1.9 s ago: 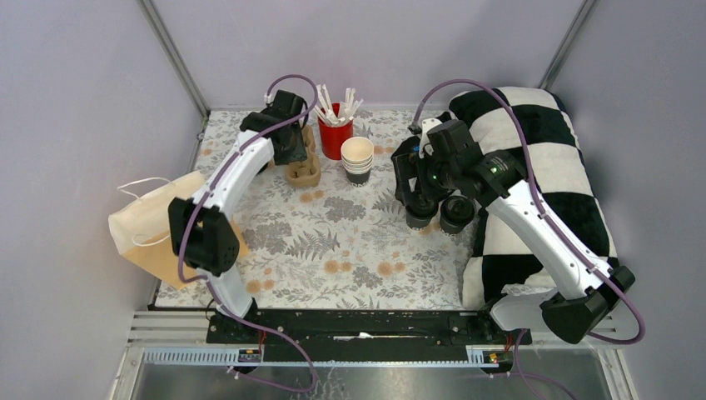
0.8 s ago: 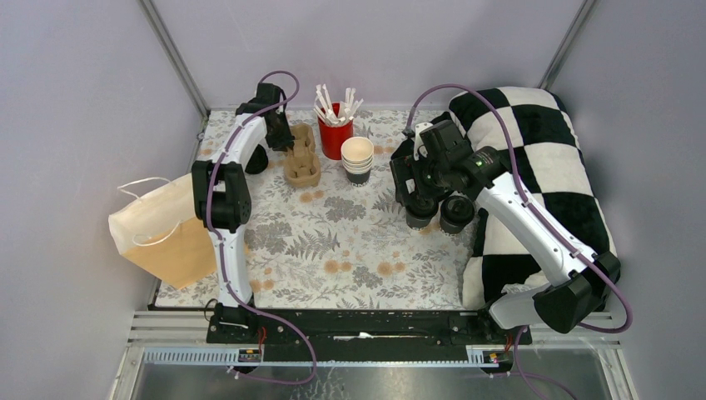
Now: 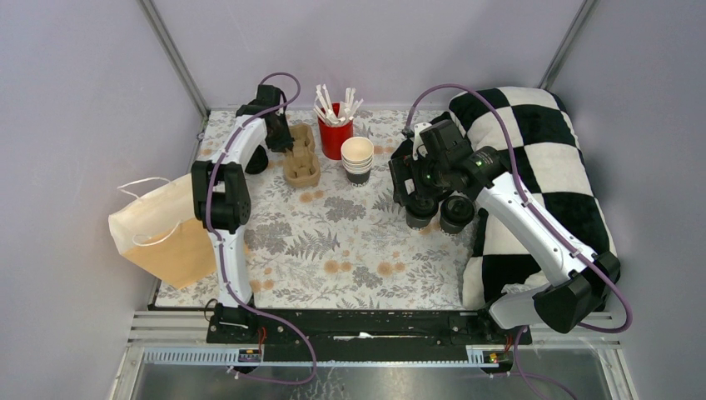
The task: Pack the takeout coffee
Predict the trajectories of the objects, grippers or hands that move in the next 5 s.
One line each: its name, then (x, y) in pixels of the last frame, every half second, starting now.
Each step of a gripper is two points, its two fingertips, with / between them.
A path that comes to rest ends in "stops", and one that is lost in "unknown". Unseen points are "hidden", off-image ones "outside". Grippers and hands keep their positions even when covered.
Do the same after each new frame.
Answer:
robot's left gripper: (285, 150)/(290, 149) (283, 150)/(288, 149) (281, 146)/(288, 144) (284, 155)/(287, 154) (285, 154)/(287, 153) (287, 150)/(287, 150) (292, 154)/(292, 154) (301, 151)/(301, 151) (283, 167)/(298, 161) (306, 165)/(317, 161) (318, 167)/(327, 164)

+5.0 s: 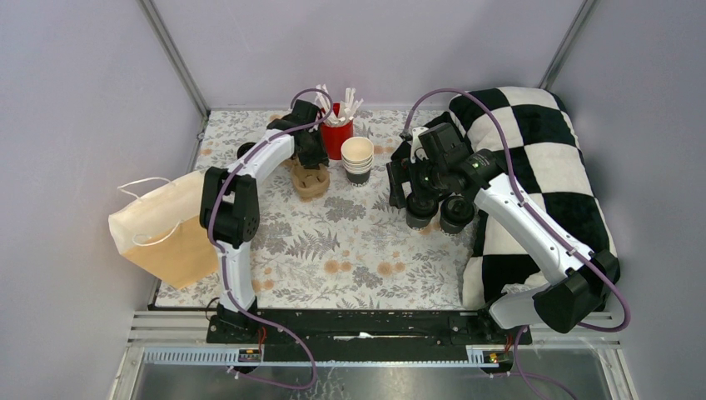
cardboard cup carrier: (307, 165) (307, 165) (302, 165) (295, 165) (296, 164) (296, 146) (315, 146) (364, 216) stops
robot's left gripper: (319, 167)/(326, 164) (317, 164)/(323, 162) (319, 164)/(321, 163) (300, 163)/(303, 162) (301, 168)/(303, 167) (302, 144)/(304, 143) (328, 173)/(330, 174) (353, 243)/(354, 245) (355, 247)/(356, 249) (355, 247)/(357, 249) (336, 225)/(361, 249)
robot's right gripper: (391, 202)/(420, 193) (391, 202)/(420, 193) (391, 202)/(420, 193) (391, 202)/(420, 193) (372, 204)/(399, 197) (373, 205)/(400, 200) (391, 135)/(420, 136) (386, 194)/(406, 200) (392, 197)/(402, 204) (393, 200)/(395, 202) (401, 197)/(401, 197)

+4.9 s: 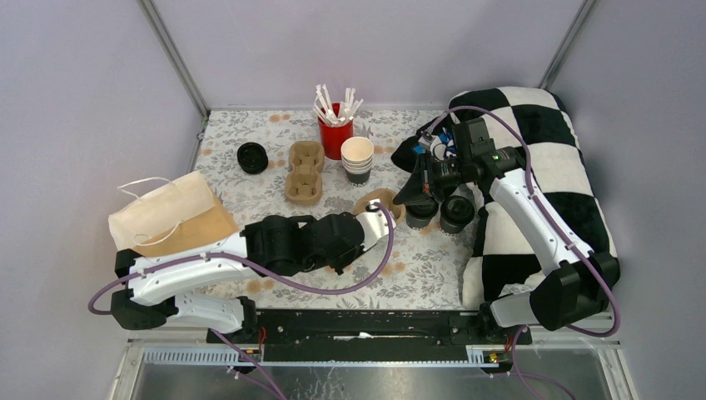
brown paper bag: (176, 231) (176, 231) (176, 231) (178, 231) (214, 229) (268, 227) (321, 225) (323, 225) (323, 225) (323, 225) (336, 221)
cardboard cup carrier: (365, 222) (373, 215) (375, 216) (375, 218) (385, 209) (407, 189) (429, 169) (384, 157) (334, 199) (333, 182) (341, 185)
robot's left gripper: (352, 243)/(357, 251) (276, 178)/(313, 175) (178, 190)/(211, 171) (206, 190)/(209, 189) (256, 199)/(256, 199) (334, 200)/(334, 200) (368, 180)/(397, 176) (253, 181)/(277, 172) (257, 233)/(272, 223) (250, 233)/(265, 221) (273, 236)/(283, 230)
robot's right gripper: (394, 202)/(394, 202) (407, 192)/(407, 192) (408, 196)/(408, 196) (408, 197)/(408, 197) (409, 196)/(409, 196) (422, 187)/(422, 187) (455, 169)/(455, 169) (430, 144)/(430, 144) (379, 177)/(379, 177) (374, 167)/(374, 167) (375, 162)/(375, 162)

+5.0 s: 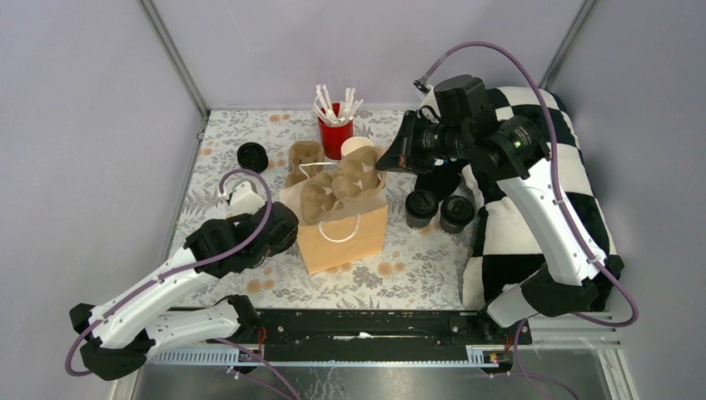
brown paper bag: (336, 221) (346, 219) (343, 219) (343, 219) (343, 218) (342, 218) (337, 221) (339, 218) (335, 204) (330, 224) (330, 224)
cardboard cup carrier: (342, 186) (347, 190) (332, 195) (347, 216) (347, 219) (346, 219) (343, 222) (344, 220) (338, 212) (333, 230) (333, 230)
robot's left gripper: (282, 235)/(292, 229) (295, 242)/(304, 237) (294, 244)/(303, 239) (289, 247)/(301, 240) (276, 223)/(294, 208) (296, 215)/(314, 204) (273, 212)/(296, 197) (293, 203)/(293, 203) (279, 221)/(289, 218) (264, 192)/(294, 182) (263, 198)/(291, 187)
robot's right gripper: (377, 166)/(377, 166) (374, 170)/(374, 170) (355, 177)/(355, 177) (361, 160)/(392, 159) (383, 177)/(414, 171) (375, 184)/(391, 179) (379, 187)/(379, 187) (375, 179)/(375, 179) (369, 195)/(384, 191) (390, 159)/(426, 153) (409, 199)/(441, 191)

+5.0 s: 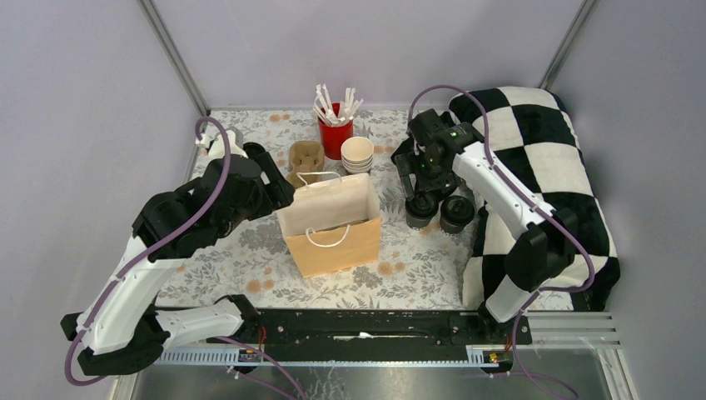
brown paper bag: (330, 224) (330, 224) (330, 224) (330, 224) (330, 224) (331, 224) (331, 224) (337, 226) (343, 227) stops
black lidded coffee cup: (420, 209) (420, 209) (420, 209) (420, 208) (410, 202) (380, 194) (354, 188) (352, 214) (350, 224) hidden hidden
robot's left gripper: (263, 198)/(292, 187) (265, 202)/(292, 190) (266, 203)/(293, 191) (268, 206)/(295, 193) (260, 219)/(287, 207) (268, 222)/(285, 216) (276, 214)/(286, 211) (289, 201)/(292, 200) (292, 202)/(301, 200) (296, 195)/(307, 193) (302, 185)/(314, 184)
robot's right gripper: (409, 198)/(441, 190) (408, 204)/(438, 195) (409, 205)/(434, 197) (410, 203)/(433, 196) (411, 188)/(435, 181) (413, 154)/(436, 142) (362, 193)/(378, 175) (353, 216)/(370, 192) (350, 235)/(367, 208) (352, 231)/(369, 204) (352, 226)/(371, 200)

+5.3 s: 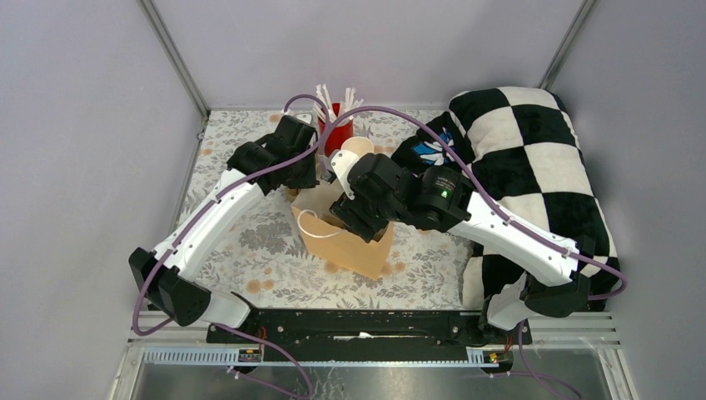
brown paper bag: (345, 228) (348, 219) (356, 222) (359, 229) (356, 237) (356, 242) (356, 243) (357, 244) (358, 246) (356, 243) (364, 239)
cardboard cup carrier: (345, 232) (348, 221) (355, 224) (360, 229) hidden hidden hidden hidden hidden hidden hidden
robot's left gripper: (311, 181)/(313, 181) (315, 167)/(315, 167) (321, 181)/(321, 181) (320, 197)/(320, 197) (316, 205)/(316, 205) (314, 213)/(315, 213) (319, 222)/(319, 222) (318, 220)/(318, 220) (319, 220)/(319, 220) (315, 223)/(315, 223) (319, 216)/(319, 216)
robot's right gripper: (354, 224)/(372, 199) (355, 224)/(372, 197) (358, 226)/(373, 197) (369, 240)/(379, 210) (362, 249)/(367, 220) (366, 262)/(367, 233) (365, 263)/(368, 234) (378, 267)/(379, 237) (373, 262)/(370, 235) (374, 248)/(373, 220) (368, 244)/(368, 217)

